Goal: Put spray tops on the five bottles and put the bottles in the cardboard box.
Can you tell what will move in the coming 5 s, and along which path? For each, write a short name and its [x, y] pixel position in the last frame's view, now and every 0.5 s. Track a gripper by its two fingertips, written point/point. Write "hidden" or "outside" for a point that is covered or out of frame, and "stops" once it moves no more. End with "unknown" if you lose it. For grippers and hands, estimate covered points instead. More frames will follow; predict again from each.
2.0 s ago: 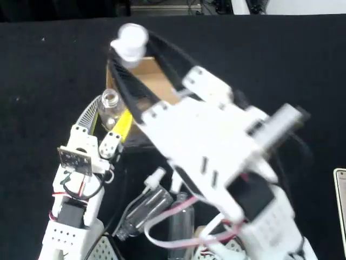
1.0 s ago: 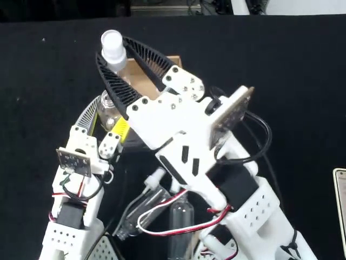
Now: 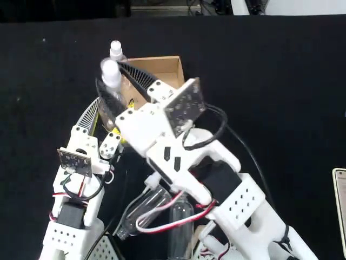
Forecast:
white spray top: [111, 74] [109, 87] [99, 91] [84, 90] [82, 80] [99, 64] [111, 59] [117, 59] stops
clear plastic bottle: [111, 112] [112, 112] [106, 108] [95, 101] [93, 93] [105, 84] [115, 81] [120, 81] stops
left gripper: [100, 97]/[132, 100] [100, 97]/[133, 100] [92, 95]/[126, 96] [77, 92]/[114, 88] [75, 83]/[111, 80] [92, 71]/[122, 72] [104, 68]/[131, 69] [109, 69]/[134, 71] stops
right gripper: [97, 79]/[118, 62] [155, 65]/[167, 65] [184, 70]/[191, 75] [193, 88]/[198, 89] [198, 98]/[202, 98] stops

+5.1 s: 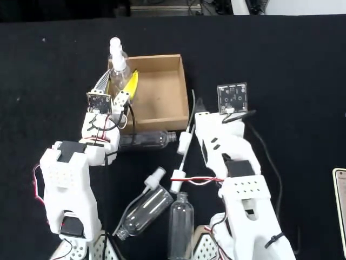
white spray top: [118, 58] [122, 66] [122, 70] [117, 67] [118, 66] [118, 67] stops
clear plastic bottle: [121, 81] [124, 86] [124, 89] [122, 89] [123, 89] [123, 90] stops
left gripper: [110, 69]/[136, 70] [112, 68]/[142, 72] [111, 69]/[146, 74] [108, 70]/[144, 75] [102, 76]/[140, 83] [89, 87]/[128, 96] [74, 92]/[104, 95] [82, 100]/[116, 103] [88, 104]/[118, 106] [98, 106]/[118, 108] [105, 109]/[120, 112]

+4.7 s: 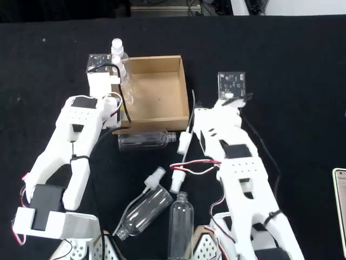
white spray top: [118, 67] [116, 70] [116, 71] [115, 73] [114, 75] [113, 79] [113, 81] [115, 84] [115, 85] [115, 87] [114, 89]
clear plastic bottle: [123, 90] [122, 94] [121, 94] [121, 95] [120, 97] [119, 101] [118, 102] [121, 104] [121, 106] [121, 109] [120, 111]
clear bottle with spray top: [119, 66] [116, 69] [116, 70] [115, 71] [114, 74] [113, 78] [112, 79] [115, 82] [115, 83] [115, 86] [115, 87]
cardboard box: [148, 94] [146, 95] [146, 96] [146, 97] [145, 99] [144, 104] [144, 105] [147, 108] [147, 109] [147, 111] [146, 112]
clear plastic bottle: [146, 140] [146, 142] [146, 142] [147, 143] [147, 145] [148, 150] [148, 152] [148, 155] [148, 157] [149, 159] [149, 160]
white spray top: [187, 133] [187, 133] [187, 133] [187, 133] [187, 134] [187, 136] [187, 138] [188, 142] [189, 144] stops
white spray top: [180, 171] [180, 171] [180, 171] [180, 171] [180, 171] [182, 171] [183, 171] [186, 173] stops
left gripper: [104, 107]/[118, 109] [106, 110]/[122, 113] [106, 111]/[122, 114] [106, 112]/[121, 115] [106, 114]/[119, 117] [104, 118]/[117, 121] [105, 119]/[116, 122] [105, 121]/[118, 124] [105, 123]/[119, 126] [101, 121]/[117, 125] [93, 117]/[113, 121]
right gripper: [197, 102]/[201, 102] [188, 99]/[192, 99] [175, 103]/[179, 102] [174, 104]/[178, 103] [175, 106]/[179, 105] [179, 115]/[183, 114] [182, 119]/[186, 118] [185, 121]/[189, 120] [185, 122]/[189, 121] [185, 120]/[189, 119] [188, 115]/[192, 114]

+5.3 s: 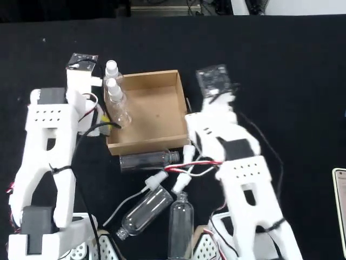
clear plastic bottle: [149, 160] [149, 160] hidden hidden [149, 160] [151, 160] [152, 162] [153, 163] [136, 161] [91, 165] [41, 166]
white spray top: [145, 188] [145, 188] [145, 188] [145, 188] [145, 188] [146, 188] [147, 193] [148, 196] stops
left gripper: [89, 116]/[111, 122] [105, 145]/[117, 162] [128, 151]/[138, 174] [145, 154]/[155, 181] [143, 148]/[154, 175] [145, 148]/[155, 174] [147, 152]/[156, 176] [149, 154]/[158, 176] [132, 151]/[142, 172] [88, 153]/[100, 173] [40, 155]/[59, 176]
right gripper: [191, 111]/[195, 110] [249, 125]/[254, 126] [247, 137]/[253, 139] [246, 147]/[252, 149] stops

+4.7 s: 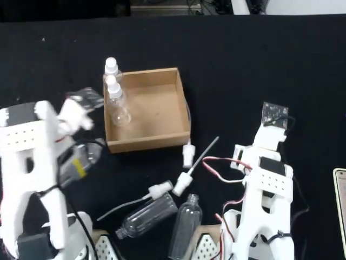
clear plastic bottle: [77, 163] [23, 168] [4, 169] hidden hidden hidden [4, 169] [9, 169] [13, 168] [17, 167] [28, 163]
left gripper: [72, 153]/[85, 174] [24, 156]/[46, 177] [5, 156]/[30, 174] [1, 157]/[27, 175] [0, 158]/[24, 175] [0, 157]/[22, 174] [0, 155]/[21, 172] [4, 154]/[24, 173] [8, 154]/[29, 174] [11, 153]/[33, 172] [21, 149]/[44, 162]
right gripper: [245, 148]/[251, 150] [245, 148]/[251, 150] [245, 148]/[251, 150] [245, 149]/[251, 150] [245, 149]/[251, 151] [245, 149]/[251, 151] [245, 149]/[251, 151] [245, 149]/[251, 151] [245, 150]/[251, 151] [234, 147]/[241, 148] [207, 147]/[219, 146]

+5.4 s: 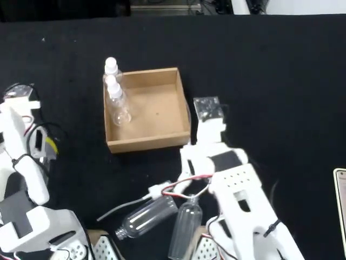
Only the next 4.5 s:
clear plastic bottle: [41, 158] [50, 157] [60, 155] [63, 156] [62, 158] stops
white spray top: [189, 145] [189, 145] [189, 145] hidden hidden [218, 131] hidden hidden hidden hidden
left gripper: [34, 146]/[57, 152] [40, 142]/[64, 145] [47, 138]/[71, 138] [49, 138]/[73, 136] [48, 141]/[72, 138] [48, 144]/[72, 139] [49, 146]/[73, 142] stops
right gripper: [185, 151]/[201, 148] [184, 151]/[199, 149] [183, 151]/[197, 150] [184, 152]/[196, 151] [197, 148]/[207, 147] [226, 139]/[236, 141] [258, 140]/[267, 145] [274, 151]/[281, 146] [277, 163]/[281, 154] [275, 159]/[280, 151]

